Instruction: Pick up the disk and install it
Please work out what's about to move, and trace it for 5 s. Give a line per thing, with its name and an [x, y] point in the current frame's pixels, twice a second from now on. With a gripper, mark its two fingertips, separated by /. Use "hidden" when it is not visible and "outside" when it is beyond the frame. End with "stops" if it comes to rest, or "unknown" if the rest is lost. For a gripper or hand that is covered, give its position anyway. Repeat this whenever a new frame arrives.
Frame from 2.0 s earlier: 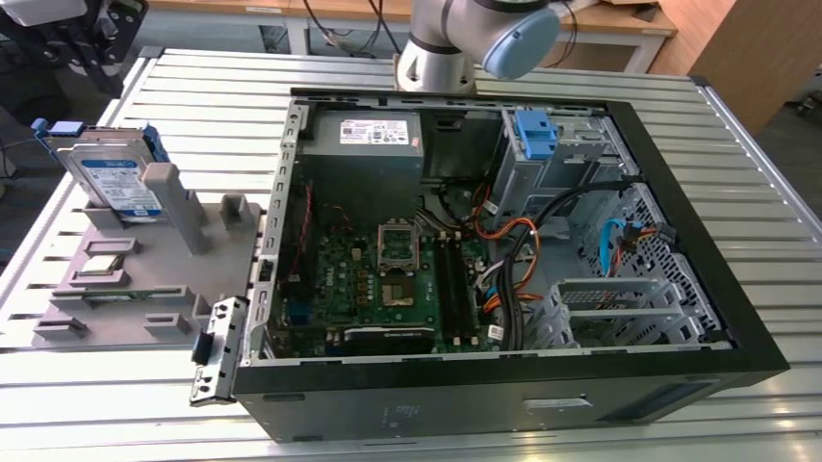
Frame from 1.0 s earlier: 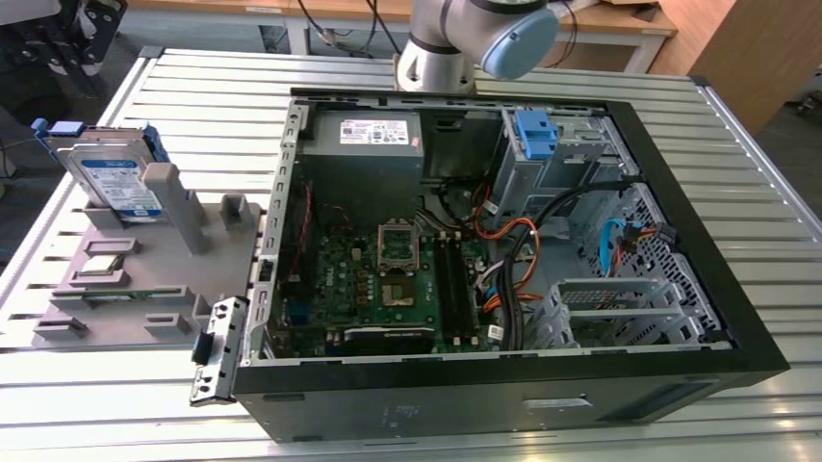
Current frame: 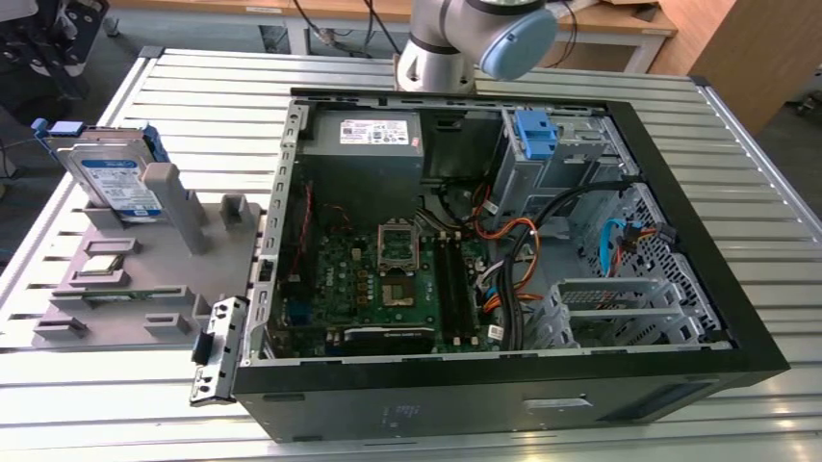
gripper: [86, 104]/[85, 104] [82, 105]/[81, 105] [80, 107]/[80, 107] [81, 109]/[80, 109] [82, 110]/[81, 110] [82, 111]/[82, 111] [84, 114]/[84, 114] [85, 118]/[84, 118] stops

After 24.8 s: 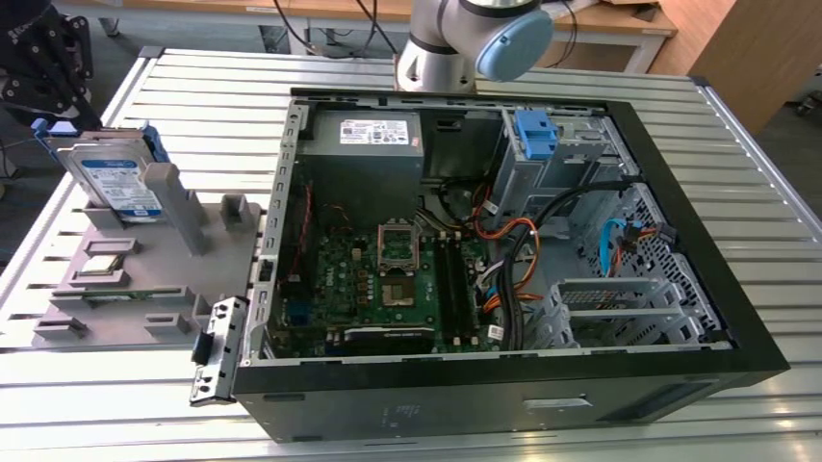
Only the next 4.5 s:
gripper: [95, 138]/[95, 138] [92, 137]/[91, 137] [92, 137]/[91, 137] [93, 137]/[93, 138] [94, 137]/[93, 138] [94, 137]/[93, 138] [96, 134]/[91, 141] [101, 127]/[85, 147] [104, 120]/[80, 152] [104, 118]/[78, 153]

